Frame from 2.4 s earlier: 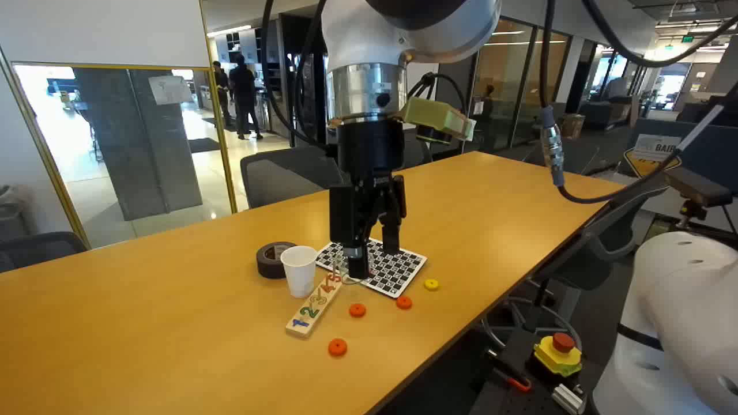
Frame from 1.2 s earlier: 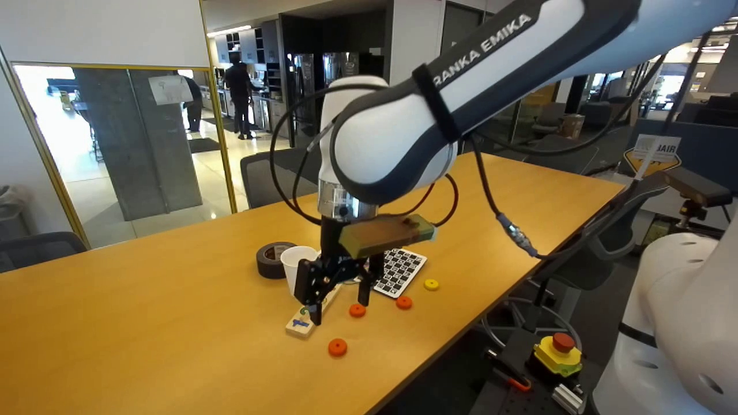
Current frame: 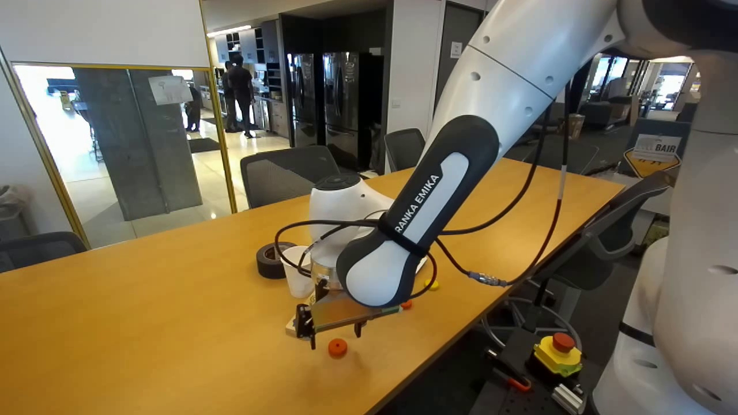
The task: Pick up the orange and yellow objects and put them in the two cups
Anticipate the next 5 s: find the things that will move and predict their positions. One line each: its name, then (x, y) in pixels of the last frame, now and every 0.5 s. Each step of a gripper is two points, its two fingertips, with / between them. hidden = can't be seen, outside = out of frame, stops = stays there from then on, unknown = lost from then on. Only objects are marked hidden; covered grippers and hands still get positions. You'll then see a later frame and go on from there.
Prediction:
orange ring: (337, 347) (337, 347) (337, 347) (337, 347) (335, 340) (327, 295) (341, 270) (354, 248) (354, 262) (354, 276) (354, 288)
gripper: (354, 334)/(314, 346) (355, 338)/(315, 348) (354, 341)/(313, 351) (350, 344)/(322, 351) (344, 343)/(326, 348) (335, 292)/(316, 293) (354, 246)/(338, 244) (361, 250)/(346, 248) (357, 255)/(342, 254) (360, 257)/(344, 256) (368, 251)/(332, 249)

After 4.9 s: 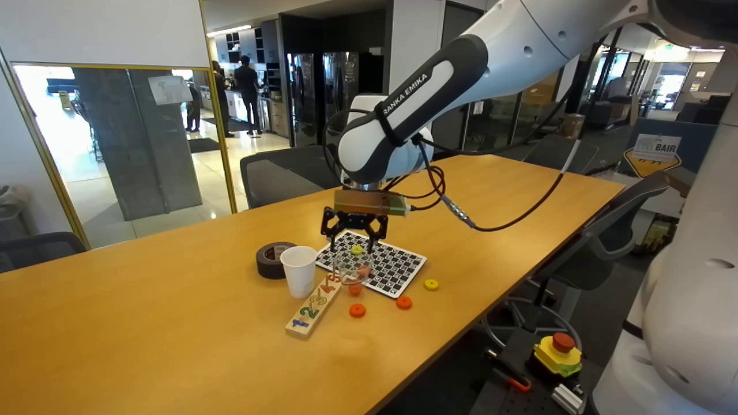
orange ring: (357, 310) (357, 310) (357, 310) (357, 310) (357, 310) (357, 310) (357, 310) (355, 310) (346, 313) (334, 304) (333, 272)
gripper: (368, 252)/(334, 250) (374, 268)/(333, 273) (374, 298)/(333, 304) (376, 310)/(339, 313) (377, 306)/(342, 307) (374, 307)/(338, 308) (376, 307)/(340, 311) (367, 311)/(343, 313) (359, 314)/(342, 315) (340, 310)/(322, 312) (338, 272)/(320, 273)

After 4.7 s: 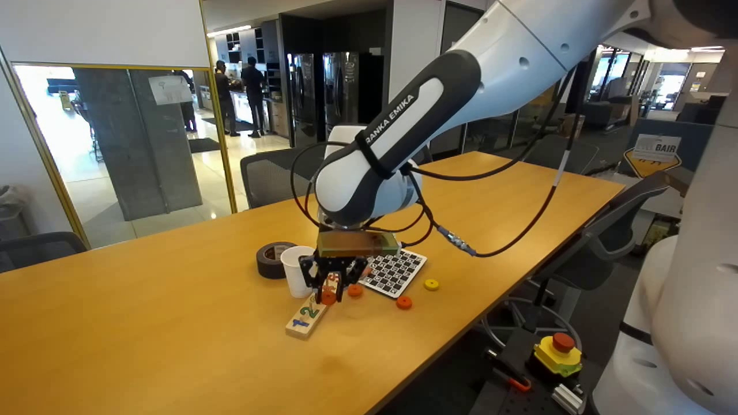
orange ring: (329, 297) (335, 260) (348, 249) (349, 259) (349, 287) stops
gripper: (337, 299)/(319, 301) (342, 262)/(324, 261) (357, 251)/(341, 249) (358, 254)/(342, 253) (370, 255)/(339, 253) (401, 256)/(363, 259) (419, 276)/(383, 285) (421, 292)/(386, 300) (423, 297)/(392, 304) (417, 298)/(386, 305) (412, 299)/(386, 304)

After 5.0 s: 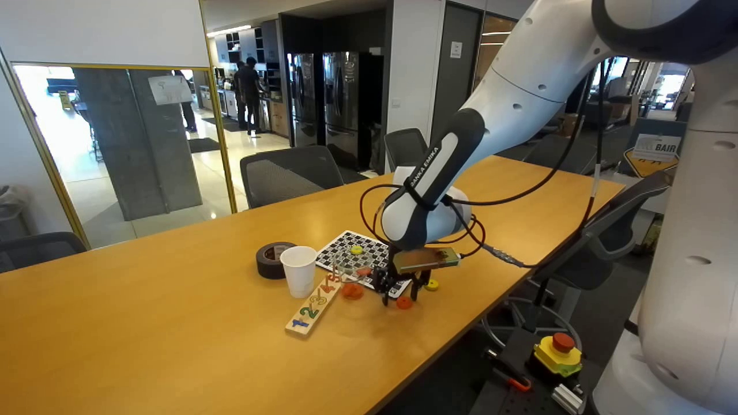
orange ring: (404, 302) (403, 304) (394, 296) (385, 279) (377, 262) (361, 250) (353, 265) (352, 284) (351, 287) stops
gripper: (412, 299)/(386, 304) (405, 299)/(393, 302) (398, 295)/(385, 296) (391, 276)/(377, 276) (383, 258)/(369, 258) (366, 245)/(352, 243) (360, 247)/(346, 245) (373, 249)/(341, 245) (399, 251)/(366, 250) (431, 263)/(399, 269) (438, 264)/(412, 274)

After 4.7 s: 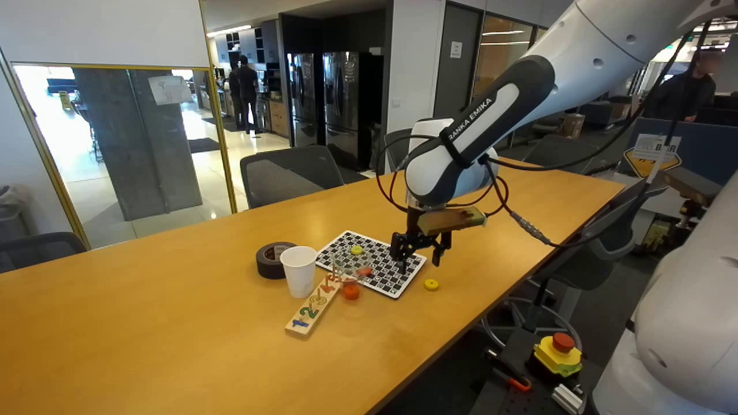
gripper: (434, 265)/(404, 273) (440, 266)/(415, 277) (438, 274)/(414, 282) (438, 277)/(414, 285) (444, 284)/(420, 293) (454, 290)/(429, 300) (455, 287)/(430, 296) (456, 287)/(430, 295) (457, 286)/(431, 294) (448, 281)/(422, 288) (428, 274)/(402, 280)

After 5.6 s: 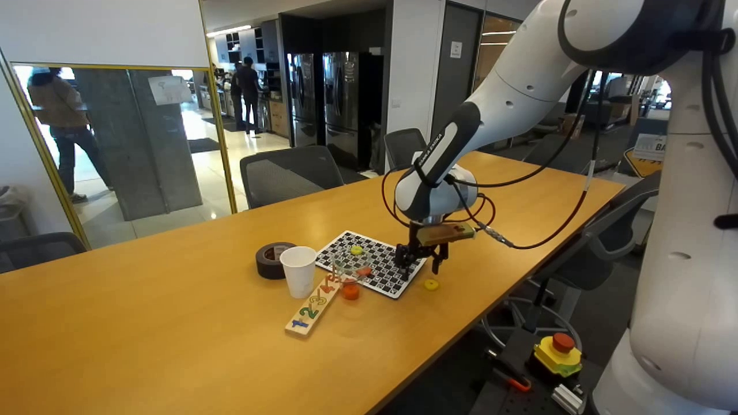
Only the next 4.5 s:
yellow ring: (431, 284) (431, 284) (431, 284) (431, 284) (431, 284) (431, 284) (432, 284) (427, 280) (408, 266) (392, 254)
gripper: (434, 273)/(407, 280) (436, 275)/(409, 282) (436, 273)/(409, 279) (445, 282)/(418, 289) (450, 289)/(423, 296) (448, 286)/(420, 293) (444, 286)/(425, 291) (440, 287)/(427, 289) (413, 266)/(400, 266) (395, 261)/(382, 261)

